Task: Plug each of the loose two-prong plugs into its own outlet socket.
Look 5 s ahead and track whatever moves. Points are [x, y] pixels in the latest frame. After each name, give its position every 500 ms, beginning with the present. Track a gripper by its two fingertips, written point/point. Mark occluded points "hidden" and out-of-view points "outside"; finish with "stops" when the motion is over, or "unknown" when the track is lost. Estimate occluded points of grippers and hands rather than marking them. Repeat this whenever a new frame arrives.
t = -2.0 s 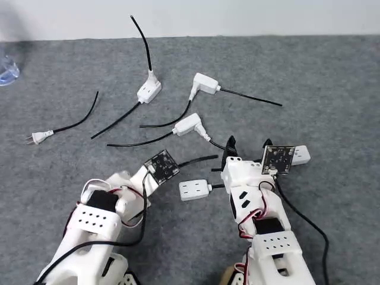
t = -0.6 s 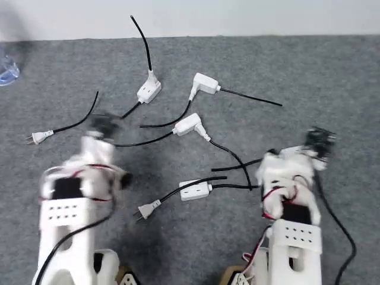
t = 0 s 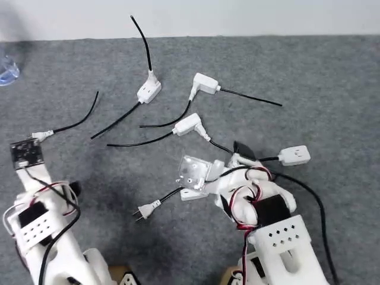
left gripper: [42, 189]/[79, 183] [32, 214]/[69, 205] [0, 229]/[33, 211] outside outside outside outside [14, 183]/[50, 174] [112, 132]/[151, 135] [154, 140]/[193, 152] [149, 140]/[187, 152]
right gripper: [214, 174]/[235, 141] [183, 173]/[195, 138] [156, 196]/[166, 166] [150, 217]/[151, 190] [151, 215]/[148, 198] [152, 213]/[147, 202] [159, 198]/[155, 189] [176, 167]/[178, 158] [207, 153]/[213, 145] [201, 160]/[207, 153] [188, 162]/[194, 155]

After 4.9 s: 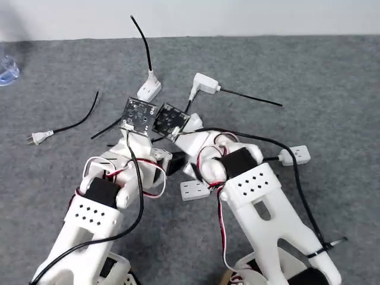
left gripper: [150, 141]/[188, 153] [147, 137]/[181, 152] [145, 135]/[176, 152] [107, 154]/[140, 163] [48, 184]/[86, 181] [43, 190]/[81, 185] [44, 189]/[82, 185] [47, 187]/[85, 183] [47, 188]/[84, 183] [45, 189]/[83, 184] [52, 176]/[90, 171]
right gripper: [190, 162]/[196, 155] [182, 162]/[188, 155] [178, 161]/[183, 154] [183, 161]/[187, 153] [191, 166]/[194, 157] [191, 175]/[192, 165] [182, 178]/[183, 168] [169, 177]/[170, 168] [165, 180]/[166, 170] [166, 182]/[167, 173] [166, 172]/[168, 163]

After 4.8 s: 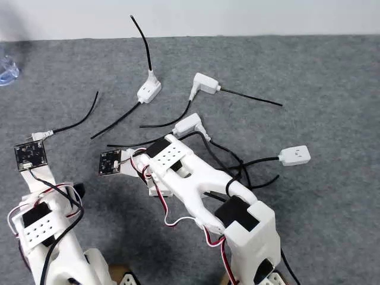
white two-prong plug with black cord: [181, 185] hidden [188, 157] [186, 159] [188, 161] [192, 164] hidden hidden hidden hidden [195, 175]
left gripper: [45, 189]/[83, 184] [63, 156]/[101, 151] [103, 143]/[142, 145] [110, 141]/[149, 145] [120, 143]/[159, 147] [128, 144]/[168, 148] [130, 143]/[170, 152] [130, 143]/[170, 150] [128, 146]/[168, 157] [129, 153]/[168, 160] [120, 159]/[159, 160]
right gripper: [166, 181]/[167, 172] [167, 159]/[171, 151] [173, 153]/[178, 145] [171, 155]/[176, 146] [171, 155]/[176, 146] [172, 156]/[177, 147] [172, 157]/[177, 149] [175, 158]/[181, 149] [174, 167]/[180, 159] [180, 171]/[184, 163] [186, 174]/[191, 165]

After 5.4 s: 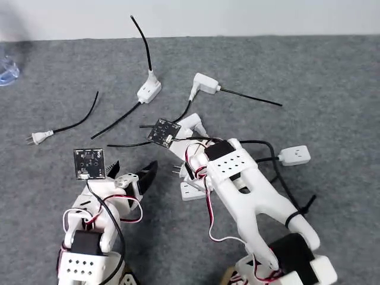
white outlet socket with black cord: [205, 188] [205, 185] [207, 195] stops
left gripper: [118, 160]/[157, 160] [119, 160]/[158, 161] [119, 160]/[158, 161] [119, 160]/[158, 161] [119, 160]/[158, 161] [119, 160]/[158, 161] [118, 161]/[157, 162] [116, 161]/[155, 163] [115, 162]/[154, 163] [115, 162]/[154, 163] [111, 163]/[150, 163]
right gripper: [187, 175]/[192, 166] [187, 179]/[189, 169] [179, 180]/[181, 170] [184, 173]/[186, 164] [183, 173]/[185, 164] [181, 173]/[183, 163] [176, 175]/[178, 166] [164, 181]/[167, 172] [159, 183]/[162, 174] [159, 182]/[163, 173] [166, 185]/[169, 176]

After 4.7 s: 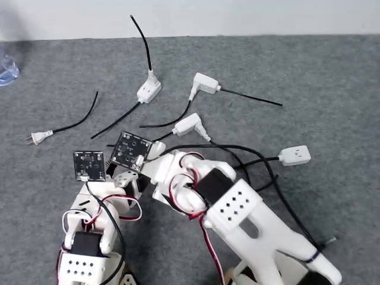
left gripper: [115, 162]/[154, 163] [109, 164]/[148, 164] [102, 166]/[141, 165] [98, 167]/[136, 166] [99, 167]/[138, 166] [100, 167]/[138, 166] [99, 167]/[138, 166] [99, 167]/[138, 166] [100, 167]/[138, 166] [102, 167]/[140, 168] [114, 177]/[151, 184]
right gripper: [160, 181]/[164, 172] [170, 187]/[172, 178] [181, 193]/[181, 184] [189, 199]/[187, 189] [189, 200]/[187, 191] [188, 201]/[185, 190] [186, 201]/[182, 189] [184, 202]/[180, 187] [180, 187]/[175, 147] [183, 182]/[207, 148] [241, 141]/[280, 134]

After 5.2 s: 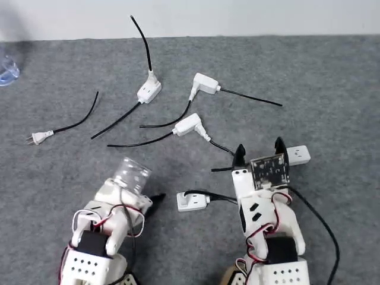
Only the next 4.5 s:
white two-prong plug with black cord: [194, 196] [194, 198] [194, 198] [194, 196] [195, 193] [177, 170] [131, 121] [125, 129] [130, 151] [131, 155]
white outlet socket with black cord: [202, 200] [202, 200] [202, 200] [202, 200] [203, 197] [184, 172] [138, 115] [127, 112] [125, 123] [124, 125]
left gripper: [131, 180]/[166, 194] [148, 178]/[177, 207] [156, 181]/[180, 210] [174, 182]/[187, 215] [182, 185]/[188, 210] [164, 167]/[170, 184] [115, 120]/[127, 132] [66, 121]/[81, 133] [18, 135]/[34, 147] [26, 128]/[40, 144]
right gripper: [241, 144]/[279, 137] [240, 144]/[277, 137] [235, 142]/[272, 134] [238, 145]/[274, 138] [242, 147]/[277, 140] [242, 148]/[277, 141] [238, 147]/[273, 139] [234, 147]/[269, 138] [231, 146]/[265, 136] [229, 146]/[263, 135]

